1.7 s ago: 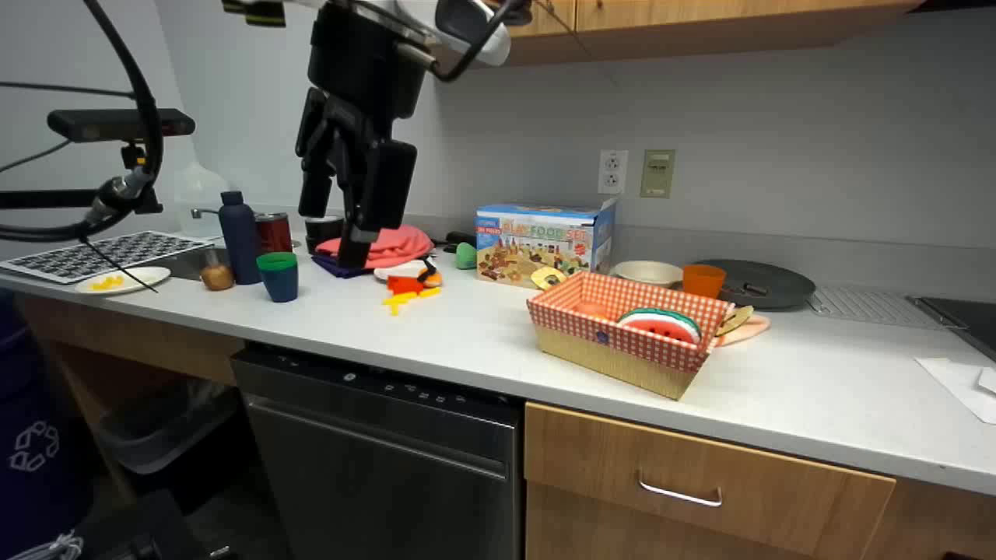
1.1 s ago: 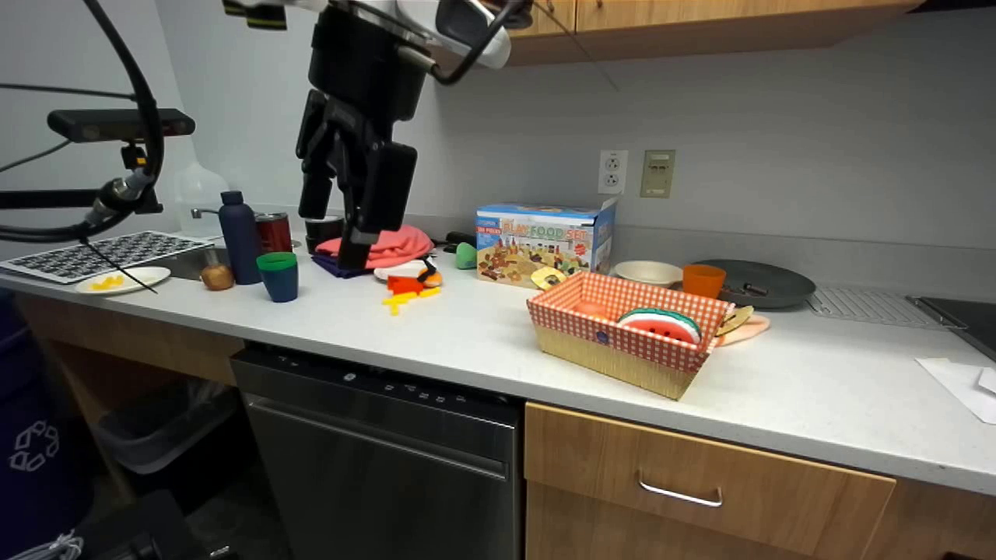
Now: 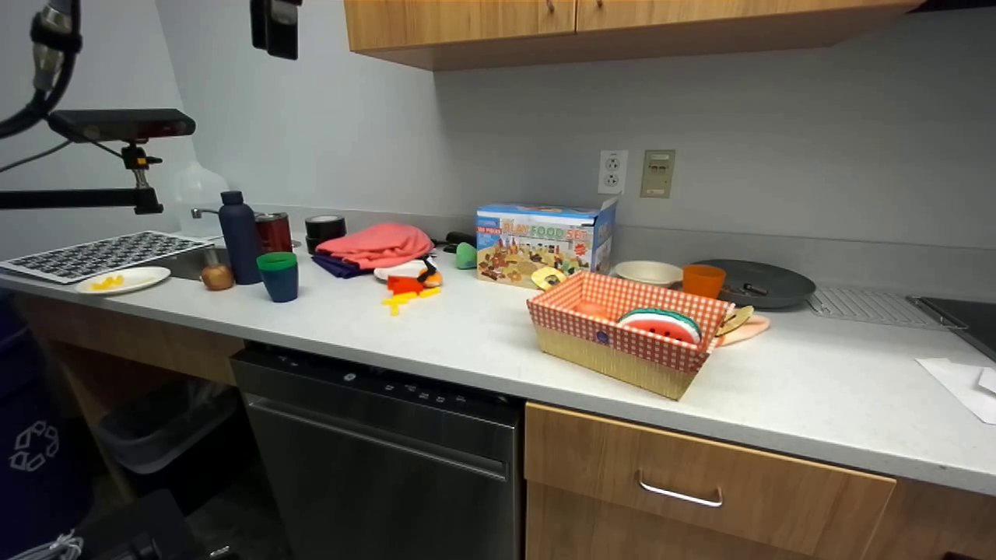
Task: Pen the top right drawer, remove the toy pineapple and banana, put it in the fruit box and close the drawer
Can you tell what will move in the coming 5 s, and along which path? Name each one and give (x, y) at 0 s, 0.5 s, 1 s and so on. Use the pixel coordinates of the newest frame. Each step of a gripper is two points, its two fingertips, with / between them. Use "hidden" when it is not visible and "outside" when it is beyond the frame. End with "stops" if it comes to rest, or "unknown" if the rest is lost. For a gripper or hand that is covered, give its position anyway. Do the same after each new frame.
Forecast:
gripper: (281, 56)/(265, 49) (321, 86)/(305, 76) (480, 251)/(460, 219) (526, 300)/(506, 258) (551, 356)/(539, 304) (618, 476)/(613, 410) (637, 496)/(632, 428) (654, 549)/(647, 472) outside/(665, 512) outside/(669, 496) outside/(686, 515)

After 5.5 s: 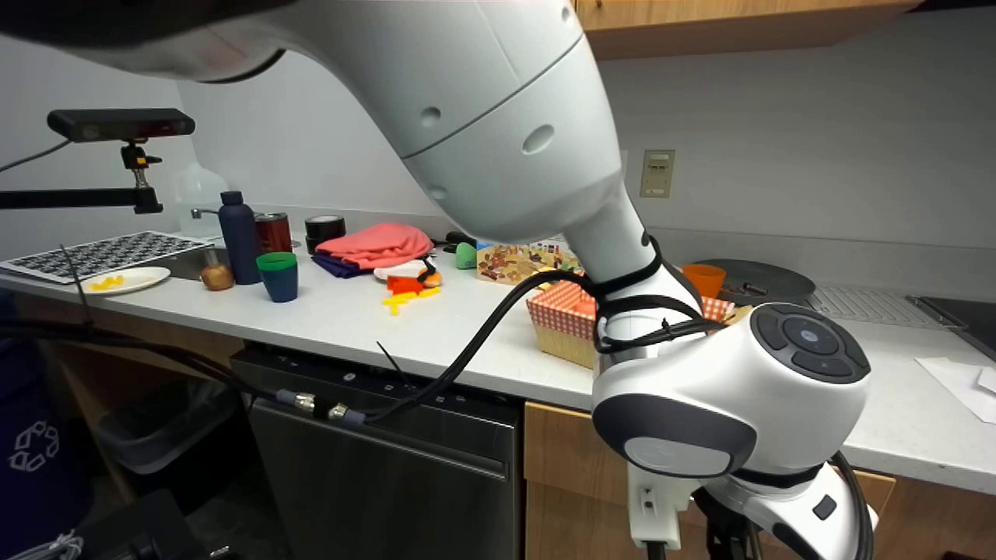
wooden drawer with white interior: (691, 482) (691, 482) (691, 482) (692, 488) (693, 499) (693, 509) (693, 507) (693, 506) (692, 508) (692, 512) (691, 516)
plush toy pineapple: hidden hidden hidden hidden hidden hidden hidden (675, 457) (676, 465) (676, 476) (677, 487)
gripper: outside/(699, 502) outside/(689, 488) outside/(687, 496) outside/(693, 516) outside outside outside/(724, 522) (722, 511)/(704, 425) (704, 555)/(685, 472) outside/(697, 520) outside

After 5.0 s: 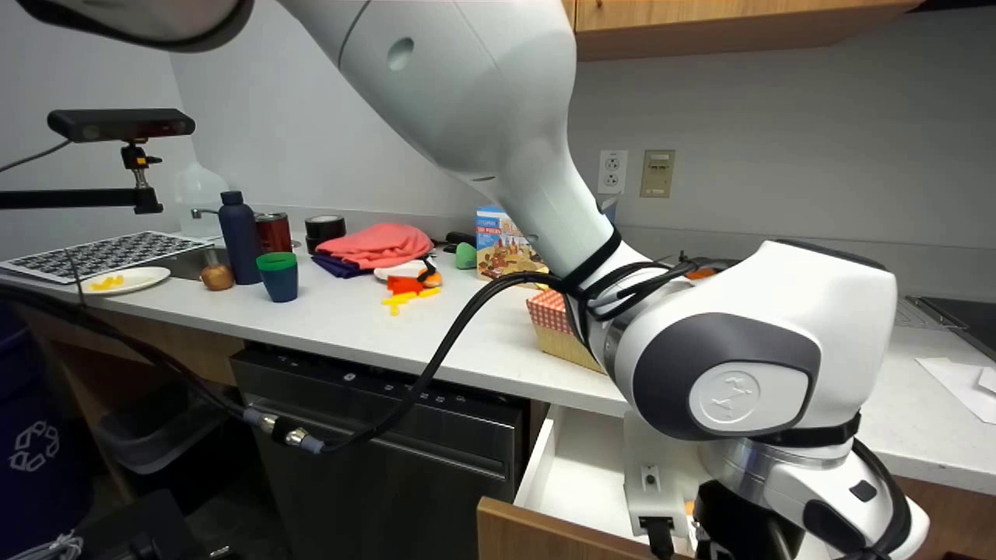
wooden drawer with white interior: (691, 516) (690, 523) (690, 530) stops
plush toy pineapple: (677, 487) (677, 505) (677, 524) (677, 541) (677, 541) (677, 541) (677, 542) (674, 544) (683, 520) (695, 493) (740, 403)
gripper: outside outside outside outside/(773, 529) (743, 523)/(703, 456) outside/(698, 491) outside/(678, 513) outside/(676, 533) (685, 555)/(679, 537) (712, 498)/(706, 487) (761, 401)/(752, 392)

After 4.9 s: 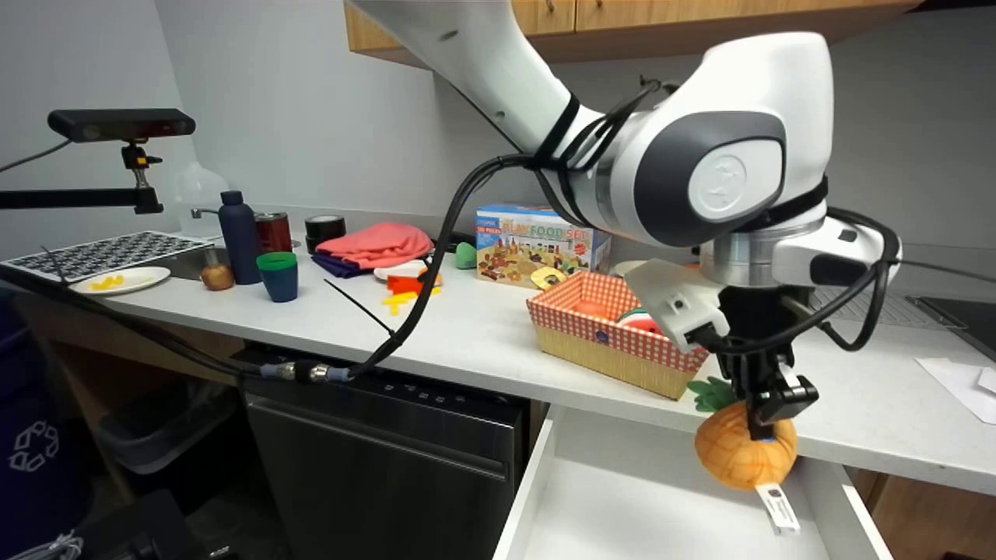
plush toy pineapple: (741, 439) (732, 310) (654, 250) (646, 296) (635, 319) hidden hidden hidden hidden hidden hidden
gripper: (757, 438)/(749, 428) (747, 298)/(738, 291) (660, 246)/(653, 240) (663, 272)/(639, 251) (708, 293)/(662, 256) (812, 465)/(741, 398) outside/(737, 530) outside outside outside outside

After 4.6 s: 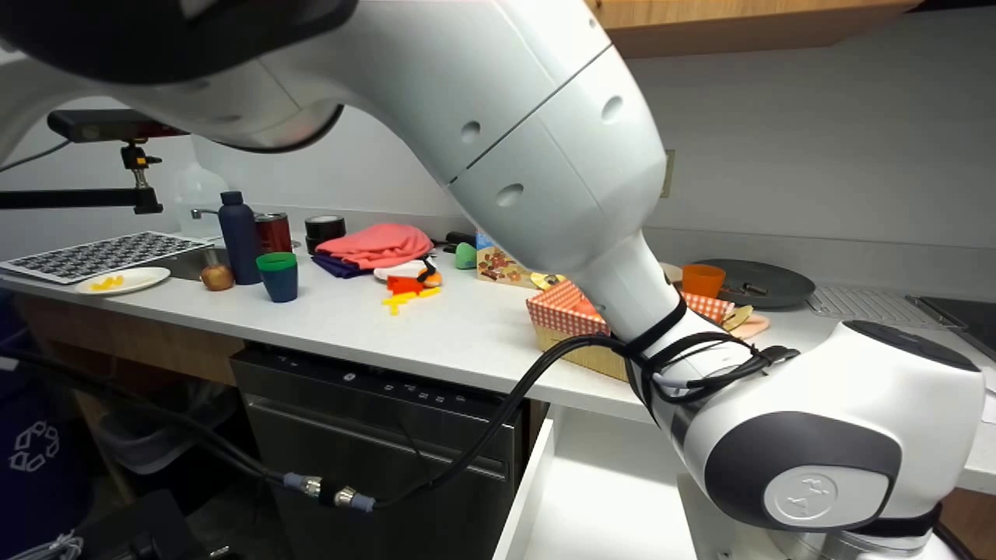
plush toy banana: hidden hidden hidden (702, 286) (653, 253) (678, 292) (683, 303) stops
gripper: outside outside (776, 422)/(772, 417) (714, 267)/(710, 264) (662, 236)/(658, 233) (697, 281)/(674, 254) (743, 336)/(700, 290) (792, 526)/(731, 446) outside/(663, 533) outside/(652, 537) outside

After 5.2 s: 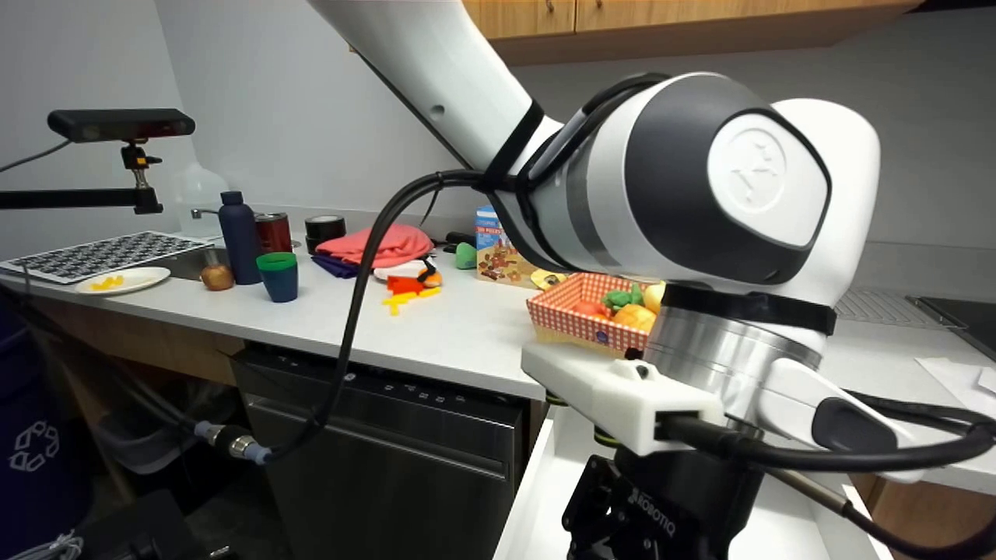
gripper: outside outside outside outside outside outside outside outside outside outside/(509, 545) outside

